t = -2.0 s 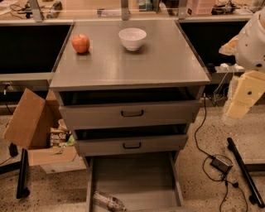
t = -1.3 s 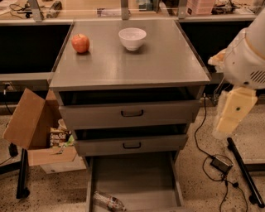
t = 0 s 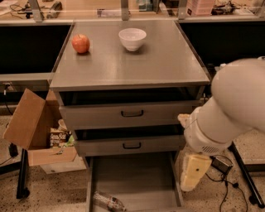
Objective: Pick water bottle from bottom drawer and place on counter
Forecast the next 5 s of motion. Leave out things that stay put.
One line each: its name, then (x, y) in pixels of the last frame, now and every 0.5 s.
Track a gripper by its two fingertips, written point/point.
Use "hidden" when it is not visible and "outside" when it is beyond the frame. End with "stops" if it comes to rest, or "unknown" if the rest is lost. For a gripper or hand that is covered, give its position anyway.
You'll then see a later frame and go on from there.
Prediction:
robot gripper with yellow fingers: (186, 188)/(179, 117) (171, 202)/(166, 139) (159, 209)/(155, 155) (150, 210)/(147, 166) (148, 210)/(145, 170) (142, 210)/(142, 184) (135, 210)/(139, 188) (135, 210)/(140, 190) (132, 210)/(137, 185) (126, 210)/(133, 180) (119, 210)/(128, 179)

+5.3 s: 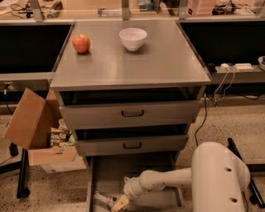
clear plastic water bottle: (109, 202) (109, 202) (109, 202) (109, 202) (109, 202) (112, 199) (114, 197) (114, 193) (118, 186) (121, 179) (117, 172)
robot gripper with yellow fingers: (113, 210)/(125, 178) (109, 208)/(123, 178) (107, 207)/(120, 179) (104, 207)/(117, 181) (103, 207)/(116, 183) (106, 203)/(114, 189) (108, 202)/(114, 190) (107, 197)/(113, 185) (112, 190)/(117, 178) (115, 183)/(119, 171) (112, 178)/(115, 164)

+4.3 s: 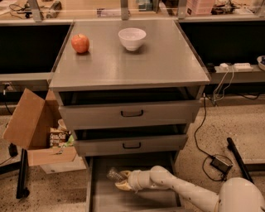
clear plastic water bottle: (122, 181) (118, 174) (115, 168) (113, 164) (112, 159) (111, 147) (111, 140) (113, 131) (119, 111) (123, 96) (126, 90)
robot gripper with yellow fingers: (116, 185)/(121, 173) (113, 179)/(116, 167) (110, 174)/(112, 160) (108, 171)/(109, 156) (107, 167)/(108, 151) (106, 156)/(106, 138) (106, 149)/(105, 131) (107, 141)/(106, 122) (112, 122)/(112, 101) (117, 107)/(117, 85) (119, 101)/(120, 79)

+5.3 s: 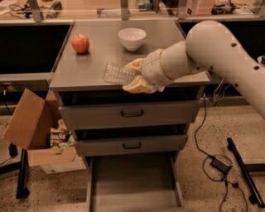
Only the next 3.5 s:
clear plastic water bottle: (132, 78) (146, 65) (156, 62) (159, 62) (160, 59) (160, 59) (159, 60) (156, 64)
robot gripper with yellow fingers: (124, 88)/(126, 67) (137, 73)/(141, 55) (147, 68)/(152, 53) (150, 68)/(156, 53) (152, 65)/(158, 51) (152, 65)/(158, 51) (150, 67)/(157, 52) (149, 72)/(161, 47)

